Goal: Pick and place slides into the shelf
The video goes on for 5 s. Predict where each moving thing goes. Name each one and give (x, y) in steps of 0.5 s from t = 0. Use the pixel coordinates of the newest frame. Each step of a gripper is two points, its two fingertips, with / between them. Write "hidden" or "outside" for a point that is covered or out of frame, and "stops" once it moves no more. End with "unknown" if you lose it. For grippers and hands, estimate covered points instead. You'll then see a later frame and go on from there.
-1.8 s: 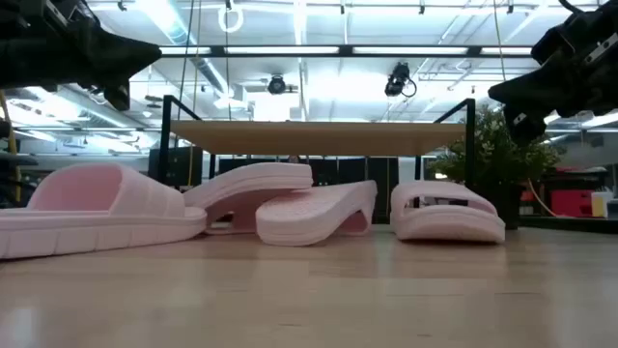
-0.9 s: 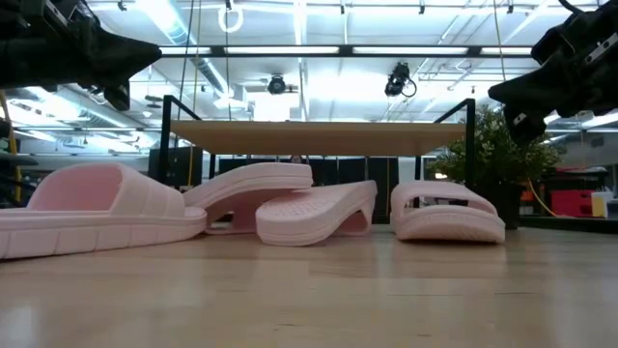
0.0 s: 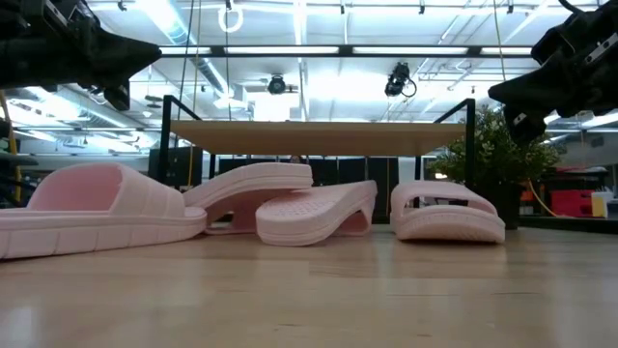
robot's left gripper: (161, 55)/(159, 51) (161, 55)/(159, 51) (161, 55)/(160, 52) (164, 49)/(163, 46) outside outside outside (50, 76)/(30, 51) (86, 130)/(55, 124) (106, 156)/(80, 162) (116, 192)/(90, 208)
robot's right gripper: (490, 93)/(489, 94) (490, 93)/(489, 94) (490, 90)/(489, 92) (477, 75)/(476, 77) (506, 25)/(505, 27) outside outside outside outside outside outside

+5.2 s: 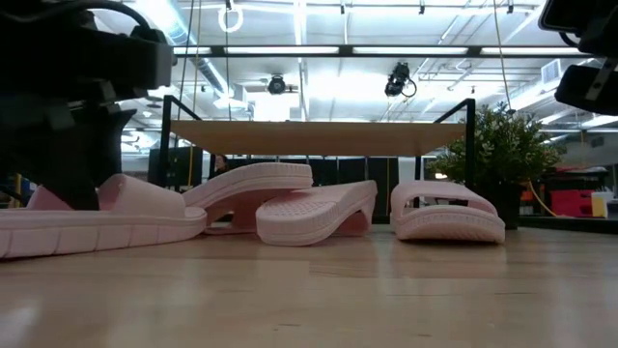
pink slide sandal: (95, 217) (96, 215) (89, 120) (206, 55) (280, 15) (278, 27) (258, 63) (246, 94) (240, 97) (235, 101) (234, 102)
robot's left gripper: (118, 197)/(99, 213) (98, 188)/(96, 189) (85, 66)/(84, 66) outside outside (268, 8)/(269, 8) (264, 59)/(264, 59) (244, 99)/(244, 100) stops

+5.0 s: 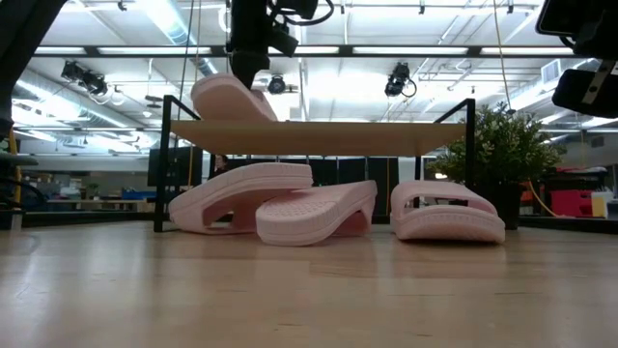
robot's left gripper: (244, 100)/(244, 100) (241, 103)/(241, 104) (241, 105)/(242, 105) (241, 106)/(243, 107) (247, 106)/(252, 108) (273, 83)/(279, 81) (306, 67)/(311, 50) (327, 27)/(333, 6) (350, 6)/outside outside outside
robot's right gripper: outside outside outside outside outside outside outside outside outside outside (585, 120)/(524, 126)

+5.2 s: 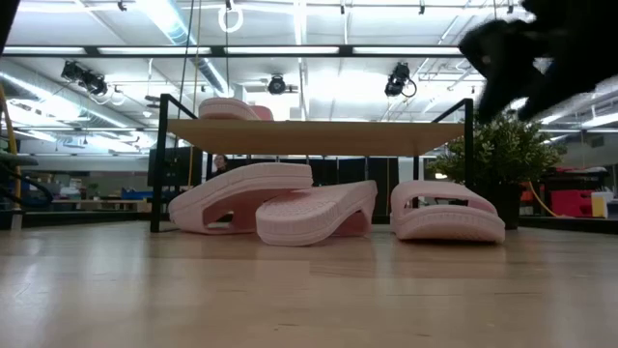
pink slide sandal: (240, 197) (240, 197) (240, 197) (240, 197) (240, 197) (242, 194) (242, 176) (243, 137) (241, 49) (233, 12) hidden
robot's right gripper: (518, 114)/(476, 117) (376, 82)/(358, 74) (326, 134)/(315, 113) (301, 161)/(281, 127) (286, 190)/(265, 148) (276, 189)/(266, 157) (276, 174)/(273, 164) (287, 91)/(285, 82) outside outside outside

